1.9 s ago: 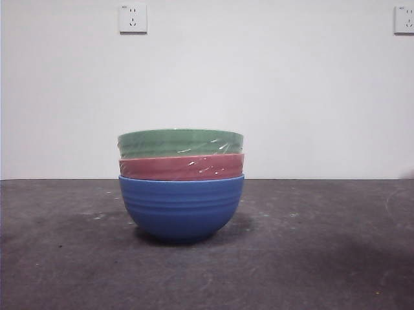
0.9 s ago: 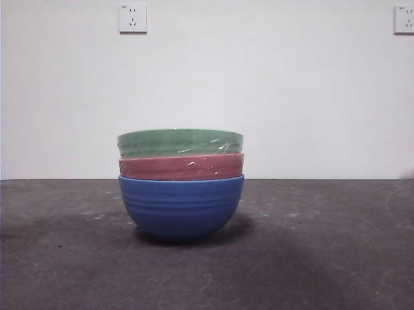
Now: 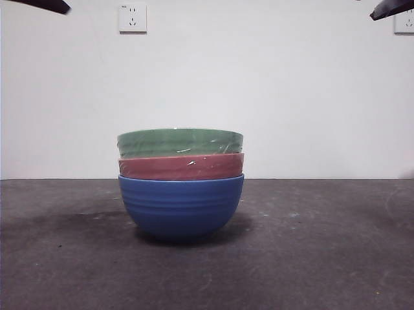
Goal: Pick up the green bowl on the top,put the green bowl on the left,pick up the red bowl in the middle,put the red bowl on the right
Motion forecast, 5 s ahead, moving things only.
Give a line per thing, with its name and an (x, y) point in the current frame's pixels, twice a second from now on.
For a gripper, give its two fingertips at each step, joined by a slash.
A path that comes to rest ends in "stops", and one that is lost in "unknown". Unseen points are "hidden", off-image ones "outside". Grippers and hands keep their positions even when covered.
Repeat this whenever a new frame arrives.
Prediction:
green bowl: (180, 163) (180, 163) (180, 163) (168, 160) (151, 52) (25, 79) (17, 213) (17, 219) stops
red bowl: (181, 186) (181, 186) (181, 186) (170, 183) (173, 186) stops
blue bowl: (181, 208) (181, 208) (181, 208) (171, 205) (173, 207) stops
left gripper: (81, 0)/(68, 11) (149, 48)/(131, 69) (184, 120)/(161, 128) (183, 135)/(173, 135) (171, 14)/(164, 13) (51, 43)/(43, 42) (56, 191)/(47, 189) (92, 129)/(54, 133) outside outside outside
right gripper: (358, 0)/(372, 17) (354, 0)/(368, 17) (354, 0)/(368, 17) (355, 0)/(369, 20) (355, 0)/(369, 20) (355, 0)/(369, 20) (355, 0)/(369, 20) (328, 0)/(343, 11) (200, 29)/(221, 49) (146, 160)/(168, 156) (140, 183)/(161, 174)

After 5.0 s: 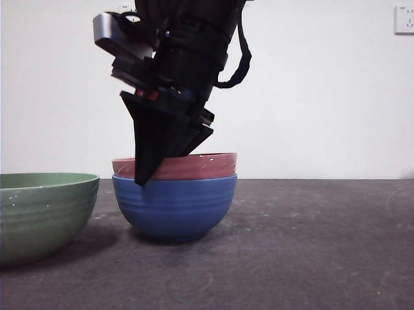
red bowl: (175, 186) (179, 179) (211, 129) (301, 128) (329, 182) (328, 209) stops
blue bowl: (175, 207) (178, 202) (167, 208) (165, 213) stops
right gripper: (140, 184)/(160, 175) (144, 169)/(154, 162) (176, 118)/(183, 114) (259, 123)/(264, 117) (279, 173)/(294, 165) (296, 81)/(317, 80) outside outside outside outside outside

